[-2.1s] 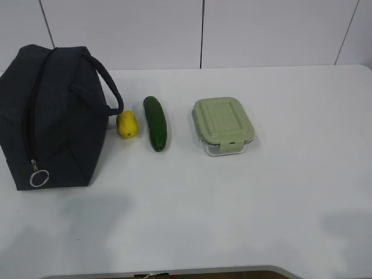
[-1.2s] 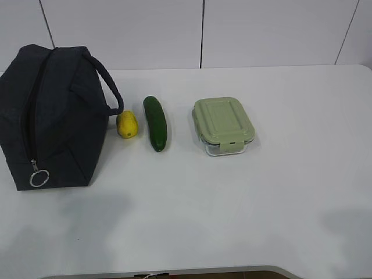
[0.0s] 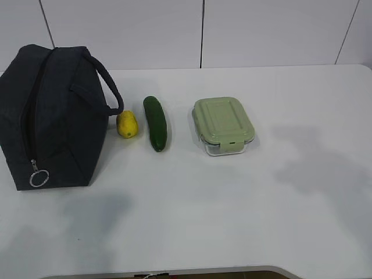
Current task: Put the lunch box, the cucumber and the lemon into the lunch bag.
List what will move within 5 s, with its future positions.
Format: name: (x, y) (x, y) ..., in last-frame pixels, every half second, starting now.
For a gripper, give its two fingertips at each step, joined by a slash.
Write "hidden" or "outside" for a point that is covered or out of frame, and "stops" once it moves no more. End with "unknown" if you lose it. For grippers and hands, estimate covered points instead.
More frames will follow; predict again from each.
green-lidded glass lunch box: (224, 126) (224, 126) (224, 126) (224, 126) (224, 126) (224, 126) (224, 126) (221, 126) (215, 126) stops
robot's right gripper: outside (335, 137)/(361, 140) (284, 74)/(304, 83) (260, 78)/(276, 90) (275, 93)/(289, 106) (268, 97)/(281, 108) (247, 105)/(259, 116) (238, 114)/(249, 124) (230, 114)/(242, 124) (224, 115)/(238, 127) (223, 118)/(237, 129)

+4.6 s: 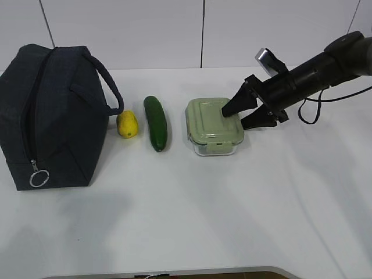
green-lidded glass lunch box: (215, 126) (214, 126) (213, 125) (211, 125) (209, 125) (208, 126) (206, 127) (205, 127) (205, 127) (205, 126) (205, 121)
robot's right gripper: (224, 116)/(238, 127) (222, 119)/(236, 130) (217, 114)/(229, 127) (218, 117)/(229, 128) (217, 119)/(228, 129) (215, 121)/(227, 132) (215, 120)/(224, 130) (215, 121)/(224, 130) (215, 120)/(223, 130) (215, 119)/(223, 129) (214, 117)/(222, 127)

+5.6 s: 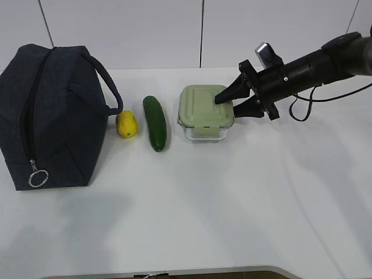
dark navy lunch bag: (55, 117) (55, 117) (55, 117) (55, 118) (55, 118) (56, 117) (63, 107) (71, 98) (75, 93) (63, 105) (53, 107)
green-lidded glass lunch box: (206, 112) (205, 83) (184, 63) (160, 55) (137, 47) (116, 43) (108, 52) (100, 61) (91, 73) (73, 94) (61, 104)
robot's left gripper: outside outside outside outside (7, 75)/(27, 73) (41, 96)/(43, 95) (67, 35)/(69, 35) (89, 2)/(90, 1) (95, 14)/(96, 12) (85, 47)/(86, 47) (77, 57)/(78, 57)
robot's right gripper: (216, 104)/(225, 116) (218, 73)/(226, 86) (200, 52)/(208, 68) (159, 52)/(169, 70) (141, 36)/(151, 55) (136, 28)/(146, 48) (131, 24)/(141, 45) (137, 46)/(148, 63) (93, 60)/(105, 77) (84, 83)/(96, 98) (66, 95)/(78, 109)

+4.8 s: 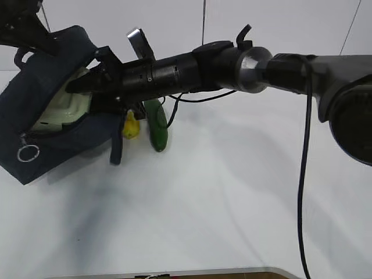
dark navy lunch bag: (55, 106) (50, 110) (50, 112) (49, 113) (49, 115) (48, 118) (47, 118) (44, 116) (41, 115) stops
green-lidded glass lunch box: (62, 101) (60, 110) (61, 113) (63, 116) (61, 119) (54, 123) (52, 125) (46, 124) (41, 121) stops
robot's left gripper: (80, 53)/(81, 52) (81, 66)/(82, 66) (81, 68)/(82, 67) (81, 70)/(82, 70) (81, 72)/(82, 71) (78, 75)/(79, 74) (77, 76)/(79, 75) (66, 76)/(67, 76) (35, 74)/(36, 74) stops
robot's right gripper: (67, 88)/(80, 103) (65, 97)/(78, 110) (66, 101)/(79, 115) (69, 110)/(83, 123) (68, 112)/(82, 126) (67, 113)/(82, 129) (63, 112)/(78, 131) (78, 106)/(94, 121) (113, 94)/(134, 99) (149, 99)/(170, 94) (150, 107)/(170, 102)

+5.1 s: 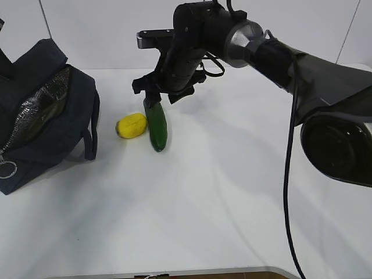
dark navy lunch bag: (40, 116) (40, 116) (40, 116) (40, 116) (39, 116) (39, 116) (38, 116) (39, 112) (40, 110) (37, 109) (34, 107)
green cucumber: (156, 123) (158, 123) (161, 123) (145, 104) (130, 85) (106, 74) (71, 74) (66, 94) (51, 99) (32, 110) (14, 119)
robot's left gripper: (34, 76)/(35, 76) (34, 76)/(35, 76) (34, 76)/(35, 76) (33, 76)/(35, 76) (30, 77)/(31, 76) (20, 79)/(22, 78) (27, 74)/(28, 74) (40, 67)/(41, 67) (41, 66)/(42, 65) (39, 68)/(40, 67) (6, 69)/(7, 68)
robot's right gripper: (149, 105)/(169, 100) (148, 118)/(168, 113) (149, 124)/(169, 119) (154, 127)/(169, 123) (137, 104)/(153, 103) (86, 69)/(104, 75) (59, 74)/(75, 85) (57, 101)/(71, 113) (39, 78)/(56, 96) (36, 80)/(60, 103) (63, 94)/(87, 112)

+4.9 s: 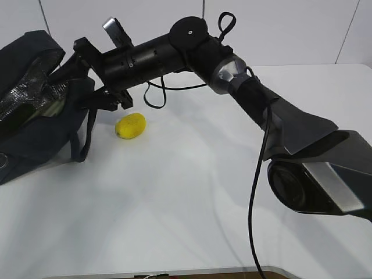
robot's left gripper: (13, 69)/(14, 68) (2, 68)/(3, 68) (2, 68)/(3, 68) (2, 68)/(3, 68) (3, 68)/(4, 67) (5, 65)/(6, 64) (10, 64)/(11, 64) stops
robot's right gripper: (51, 83)/(74, 104) (97, 95)/(123, 104) (122, 93)/(150, 95) (120, 100)/(148, 93) (105, 77)/(134, 70) (84, 45)/(116, 39) (88, 38)/(117, 28) (102, 38)/(130, 25) (109, 14)/(140, 2) (130, 57)/(160, 44) (150, 88)/(179, 75)

